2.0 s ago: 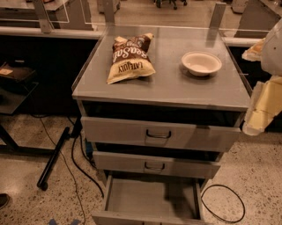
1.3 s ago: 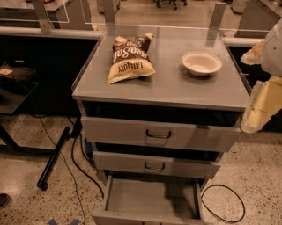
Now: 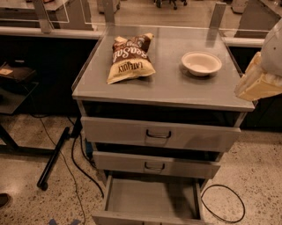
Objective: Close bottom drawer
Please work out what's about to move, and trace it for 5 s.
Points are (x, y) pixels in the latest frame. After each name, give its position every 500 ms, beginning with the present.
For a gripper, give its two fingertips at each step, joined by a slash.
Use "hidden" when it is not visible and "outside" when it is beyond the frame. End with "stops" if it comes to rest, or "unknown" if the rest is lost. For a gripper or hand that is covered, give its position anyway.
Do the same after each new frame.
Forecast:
robot gripper with yellow fingers: (238, 95)/(236, 91) (242, 124)/(240, 120) (242, 167)/(240, 162) (239, 180)/(237, 176) (234, 187)/(233, 183) (221, 215)/(219, 214) (216, 223)/(215, 223) outside outside outside outside

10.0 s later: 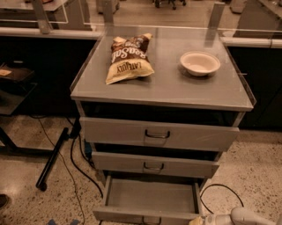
grey drawer with black handle: (151, 199) (152, 196) (152, 195) (152, 194) (152, 189) (152, 186) (152, 185) (153, 181) (153, 179) stops
robot gripper with yellow fingers: (189, 223)/(190, 221) (194, 220)/(195, 216) (193, 220)/(194, 216) (192, 219)/(193, 215) (192, 213)/(193, 209) (191, 207)/(193, 204) (190, 207)/(191, 203) (188, 198)/(189, 195) (186, 192)/(187, 189) (185, 188)/(186, 185) (186, 191)/(187, 188)

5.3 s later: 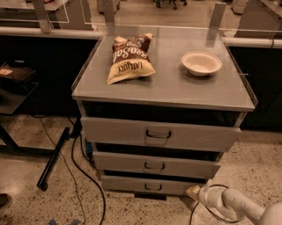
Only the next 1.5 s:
robot gripper with yellow fingers: (186, 192)/(188, 189) (192, 195)/(194, 192) (198, 198)/(200, 195) (202, 200)/(204, 197)

